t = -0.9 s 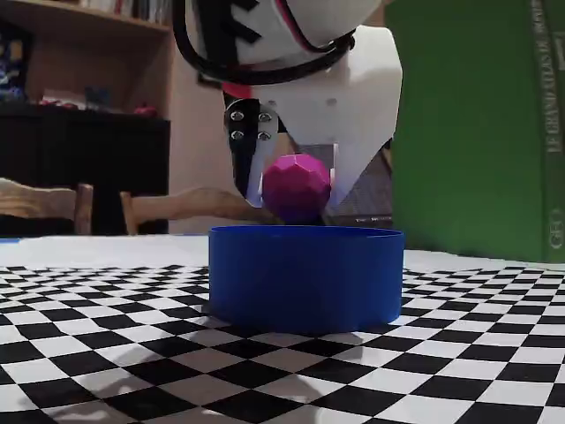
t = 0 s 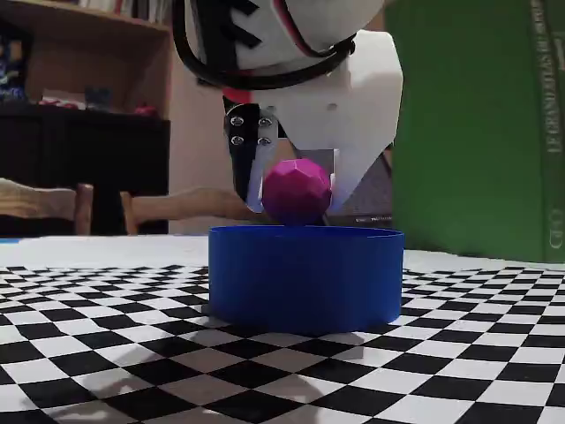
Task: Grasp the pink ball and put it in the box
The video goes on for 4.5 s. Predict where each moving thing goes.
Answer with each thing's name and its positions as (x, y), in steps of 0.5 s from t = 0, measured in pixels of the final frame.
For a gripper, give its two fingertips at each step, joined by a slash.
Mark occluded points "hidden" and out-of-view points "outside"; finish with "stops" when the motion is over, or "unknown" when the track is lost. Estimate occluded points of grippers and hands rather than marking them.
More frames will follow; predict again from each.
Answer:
white robot gripper: (255, 208)/(333, 209) (235, 204)/(332, 210) (215, 200)/(332, 210) outside outside outside (321, 125)/(324, 131) (323, 180)/(326, 189) (325, 236)/(328, 248) (325, 236)/(328, 248)

